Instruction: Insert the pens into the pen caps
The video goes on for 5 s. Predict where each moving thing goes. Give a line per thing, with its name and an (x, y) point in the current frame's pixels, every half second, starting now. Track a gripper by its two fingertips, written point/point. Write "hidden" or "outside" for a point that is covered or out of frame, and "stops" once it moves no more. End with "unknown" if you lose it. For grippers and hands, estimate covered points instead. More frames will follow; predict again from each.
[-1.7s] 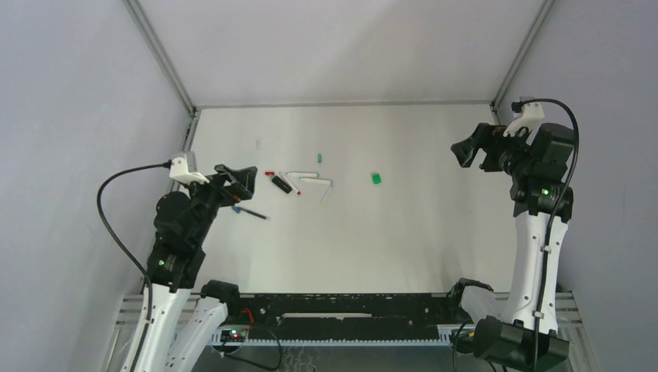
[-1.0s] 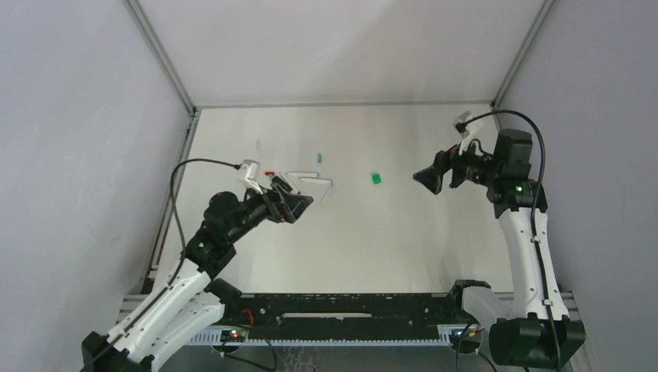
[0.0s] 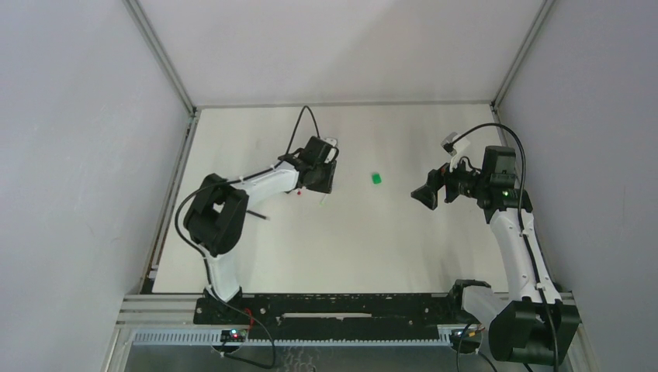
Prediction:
white pen with green tip: (326, 195) (326, 195) (328, 196) (336, 199) (354, 196) (376, 190) (384, 192) (389, 195) (388, 204) (388, 215) (389, 217)
robot's left gripper: (323, 188)/(331, 189) (325, 194)/(331, 195) (328, 199)/(331, 200) (332, 212)/(332, 212) (354, 200)/(354, 200) (375, 193)/(375, 193) (385, 199)/(385, 199) (387, 199)/(387, 199) (386, 199)/(391, 202) (366, 196)/(374, 210) (383, 203)/(386, 208)
robot's right gripper: (412, 193)/(431, 178) (413, 193)/(432, 178) (413, 193)/(432, 178) (409, 195)/(426, 179) (396, 204)/(405, 188) (389, 195)/(396, 186) (388, 192)/(391, 187) (385, 193)/(387, 190) (385, 194)/(385, 194) (383, 214)/(383, 214) (384, 218)/(384, 218)

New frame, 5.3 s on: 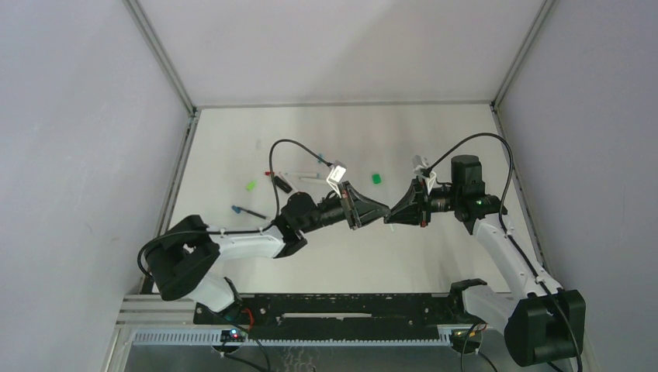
white pen with green tip: (390, 218) (389, 209) (388, 201) (388, 199) (388, 199) (389, 198) (391, 197) (394, 196) stops
robot's left gripper: (387, 207)/(388, 208) (383, 194)/(383, 194) (381, 186)/(381, 186) (382, 187)/(382, 187) (381, 184)/(381, 185) (341, 179)/(351, 182) (268, 180)/(284, 179) (239, 188)/(254, 183) (242, 184)/(255, 178) (247, 186)/(254, 182) (254, 189)/(260, 186)
robot's right gripper: (384, 218)/(384, 218) (383, 221)/(382, 215) (380, 210)/(380, 204) (379, 208)/(379, 204) (378, 207)/(378, 207) (385, 211)/(385, 210) (387, 210)/(387, 209) (389, 208)/(389, 208) stops

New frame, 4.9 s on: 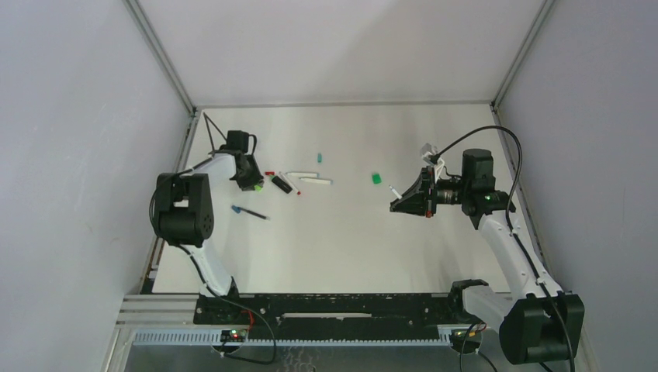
white pen with green tip: (396, 193) (398, 192) (399, 192) (402, 191) (408, 188) stops
lime green pen cap: (257, 187) (254, 188) (252, 186) hidden (343, 233) (343, 232) (341, 229) hidden hidden (342, 231) (342, 230)
robot's left gripper: (254, 188)/(261, 186) (251, 191)/(256, 189) (253, 188)/(255, 187) (292, 192)/(294, 192) (339, 234)/(341, 236) (332, 224)/(338, 231) (339, 226)/(341, 226) (333, 230)/(347, 224) (337, 229)/(351, 219) (336, 234)/(347, 227) (338, 230)/(341, 228)
robot's right gripper: (391, 206)/(391, 205) (393, 205)/(393, 205) (394, 205)/(394, 205) (396, 204)/(396, 203) (403, 199)/(404, 198) stops

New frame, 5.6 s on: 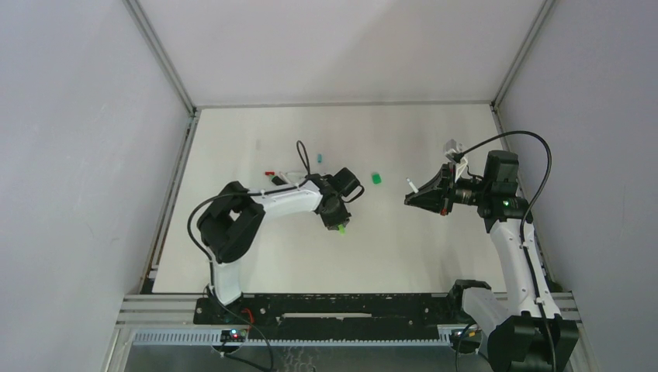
white pen with green tip: (412, 186) (414, 187) (417, 188) (417, 193) (417, 197) (411, 194) (403, 188) (395, 183) (389, 184) stops
lime green pen cap: (341, 228) (340, 227) (338, 228) (324, 217) (310, 201) (320, 187) (343, 174) (363, 165) (371, 166) (376, 167) (377, 168)
robot's left gripper: (338, 227)/(343, 225) (338, 228)/(342, 227) (338, 228)/(338, 228) (337, 188)/(338, 188) (300, 189)/(300, 189) (332, 193)/(332, 193) (349, 180)/(349, 180) (357, 160)/(357, 160) (367, 162)/(367, 162) (372, 163)/(372, 163) (372, 163)/(372, 163)
robot's right gripper: (406, 199)/(406, 198) (407, 199)/(407, 198) (410, 200)/(411, 199) (407, 206)/(407, 205) (407, 208)/(407, 207) (412, 207)/(412, 207) (406, 211)/(406, 210) (389, 197)/(389, 196) (383, 200)/(382, 199) stops

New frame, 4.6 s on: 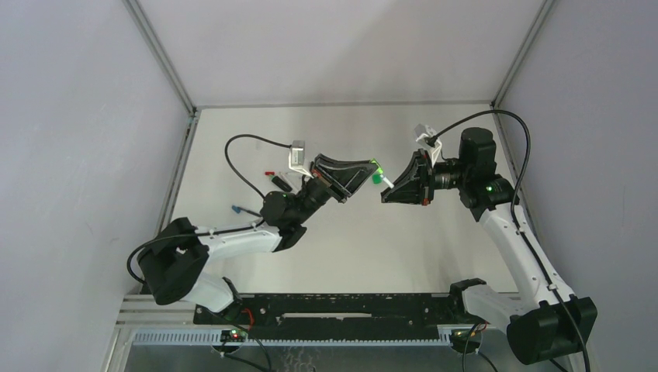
white pen with green tip: (388, 182) (388, 182) (388, 181) (388, 179) (387, 176) (387, 176) (388, 179) (397, 171) (420, 160) (438, 165) hidden
lime green pen cap: (377, 168) (377, 168) (378, 168) (378, 169) (379, 166) (380, 167) (381, 170) (391, 162) (416, 150) (436, 156) hidden
robot's left gripper: (372, 163)/(372, 163) (372, 163)/(372, 163) (373, 164)/(373, 164) (375, 166)/(375, 166) (377, 165)/(377, 165) (378, 163)/(378, 163) (373, 181)/(374, 182) (344, 193)/(350, 201) (283, 179)/(305, 183) (299, 152)/(324, 155) (323, 85)/(345, 92)
robot's right gripper: (382, 197)/(382, 196) (383, 196)/(382, 196) (383, 195)/(383, 195) (383, 194)/(383, 193) (382, 191)/(382, 190) (381, 189)/(381, 188) (383, 196)/(383, 195) (393, 188)/(393, 187) (420, 174)/(421, 173) (438, 181)/(440, 181) (444, 187)/(448, 187)

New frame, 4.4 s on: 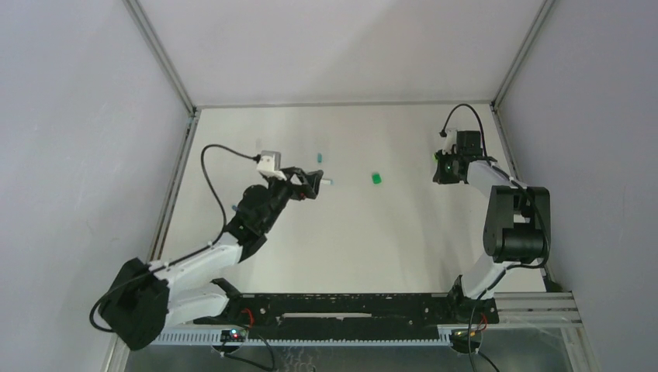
white pen with green tip: (438, 165) hidden hidden hidden (446, 189) stops
robot's left gripper: (295, 167)/(319, 169) (316, 98)/(339, 104) (339, 87)/(356, 103) (297, 97)/(323, 104) (299, 139)/(310, 141) (291, 169)/(303, 167) (290, 175)/(299, 172) (287, 184)/(296, 181) (287, 182)/(296, 178) (286, 176)/(294, 173) (287, 183)/(292, 181)
robot's right gripper: (436, 179)/(437, 179) (444, 184)/(448, 185) (442, 187)/(449, 188) (434, 189)/(443, 187) (431, 182)/(441, 179) (421, 176)/(429, 167) (398, 190)/(405, 179) stops

